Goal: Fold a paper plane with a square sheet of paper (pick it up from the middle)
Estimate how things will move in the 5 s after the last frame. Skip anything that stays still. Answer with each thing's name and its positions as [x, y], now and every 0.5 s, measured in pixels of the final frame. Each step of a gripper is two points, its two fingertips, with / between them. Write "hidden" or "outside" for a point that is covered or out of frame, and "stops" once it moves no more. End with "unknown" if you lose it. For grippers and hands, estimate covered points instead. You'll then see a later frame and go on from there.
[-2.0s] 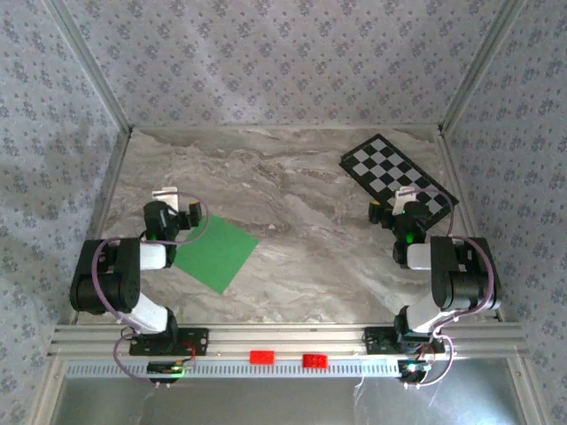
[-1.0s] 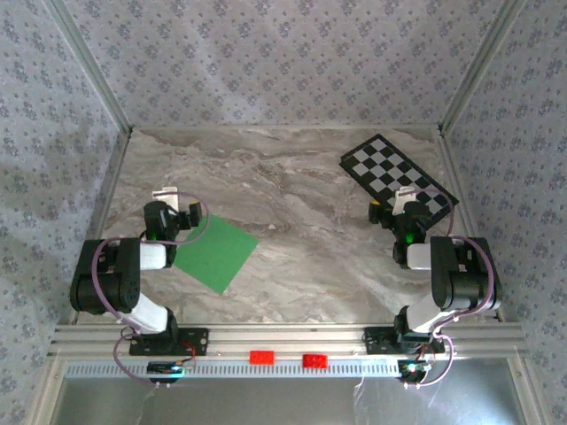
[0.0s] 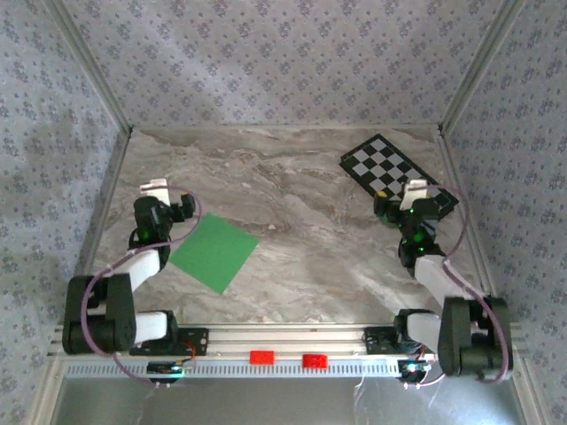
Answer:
green square paper sheet: [214, 251] [214, 251] [214, 251] [229, 244] [246, 237] [272, 236] [274, 241] [275, 246] [275, 251] stops
robot's left gripper: [153, 196]/[184, 192] [180, 209]/[205, 198] [208, 245]/[233, 233] [219, 238]/[244, 226] [240, 232]/[267, 226] [269, 232]/[297, 235] [258, 227]/[287, 224] [264, 231]/[293, 232] [267, 237]/[295, 246] [258, 237]/[289, 236] [260, 240]/[290, 237]
robot's right gripper: [382, 194]/[414, 195] [371, 204]/[395, 215] [359, 217]/[377, 229] [357, 222]/[376, 236] [357, 226]/[375, 240] [358, 228]/[376, 244] [357, 228]/[374, 243] [356, 229]/[373, 244] stops

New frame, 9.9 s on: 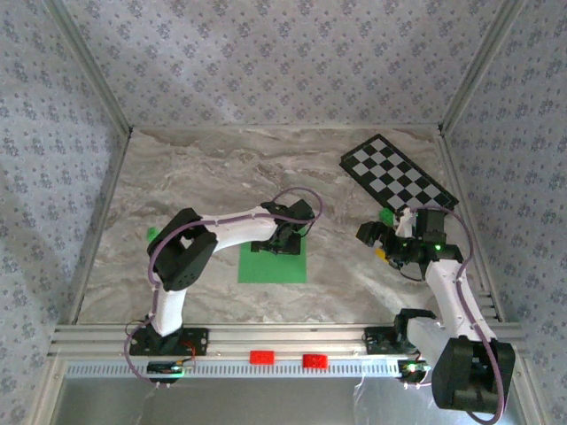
green square paper sheet: [273, 253] [273, 253] [275, 252] [286, 246] [297, 239] [306, 236] [309, 247] [310, 253] [308, 252] stops
robot's left gripper: [260, 246]/[288, 248] [262, 248]/[287, 248] [266, 248]/[286, 248] [278, 239]/[288, 239] [296, 226]/[304, 223] [302, 228]/[309, 225] [303, 240]/[310, 237] [298, 249]/[308, 245] [285, 245]/[303, 243] stops
robot's right gripper: [356, 235]/[375, 251] [356, 235]/[375, 251] [356, 235]/[375, 251] [357, 234]/[375, 251] [360, 225]/[378, 243] [361, 214]/[376, 233] [350, 220]/[361, 231] [340, 242]/[349, 250] [334, 244]/[344, 250] [330, 247]/[339, 253] [330, 247]/[334, 250]

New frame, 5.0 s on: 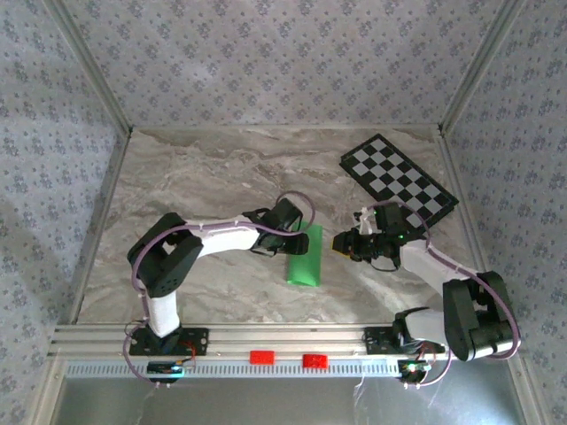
robot's right gripper: [330, 247]/[334, 250] [331, 248]/[335, 250] [333, 248]/[336, 251] [333, 248]/[336, 250] [331, 251]/[335, 253] [329, 250]/[330, 251] [321, 248]/[321, 248] [332, 241]/[332, 241] [336, 238]/[336, 238] [333, 240]/[333, 240] [340, 240]/[340, 240]

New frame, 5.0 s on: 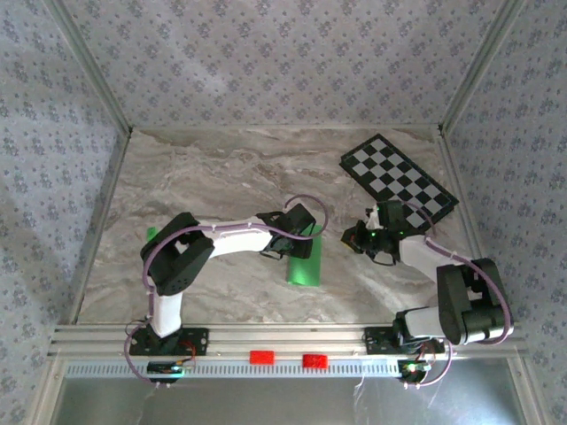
green square paper sheet: [305, 254] [305, 254] [305, 254] [305, 254] [305, 254] [307, 255] [313, 258] [317, 259] stops
robot's left gripper: [283, 245]/[303, 249] [283, 245]/[303, 249] [283, 245]/[303, 249] [283, 246]/[303, 250] [282, 246]/[303, 251] [284, 244]/[305, 248] [287, 231]/[296, 231] [293, 244]/[307, 242] [295, 249]/[311, 247] [300, 254]/[314, 252] [302, 255]/[312, 254]
robot's right gripper: [341, 240]/[341, 240] [331, 245]/[331, 245] [323, 242]/[323, 242] [316, 244]/[316, 244] [315, 246]/[315, 246] [316, 246]/[316, 246] [322, 249]/[322, 249] stops

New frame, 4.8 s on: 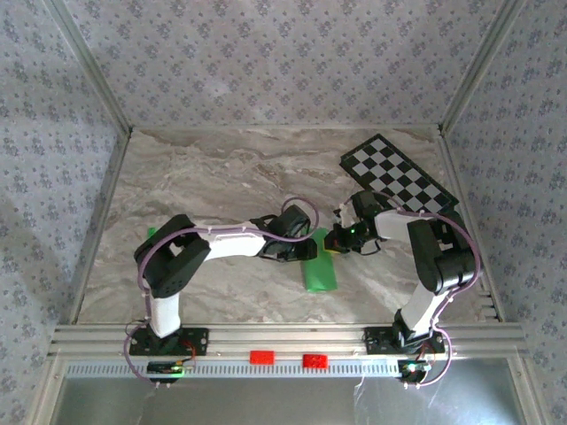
robot's right gripper: [324, 249]/[324, 249] [330, 236]/[331, 236] [347, 243]/[348, 243] [347, 243]/[348, 243] [347, 245]/[347, 246] [346, 246]/[347, 246] [346, 248]/[347, 248] [341, 250]/[342, 250] [341, 250]/[342, 251] [338, 252]/[339, 252] [326, 253]/[326, 253]

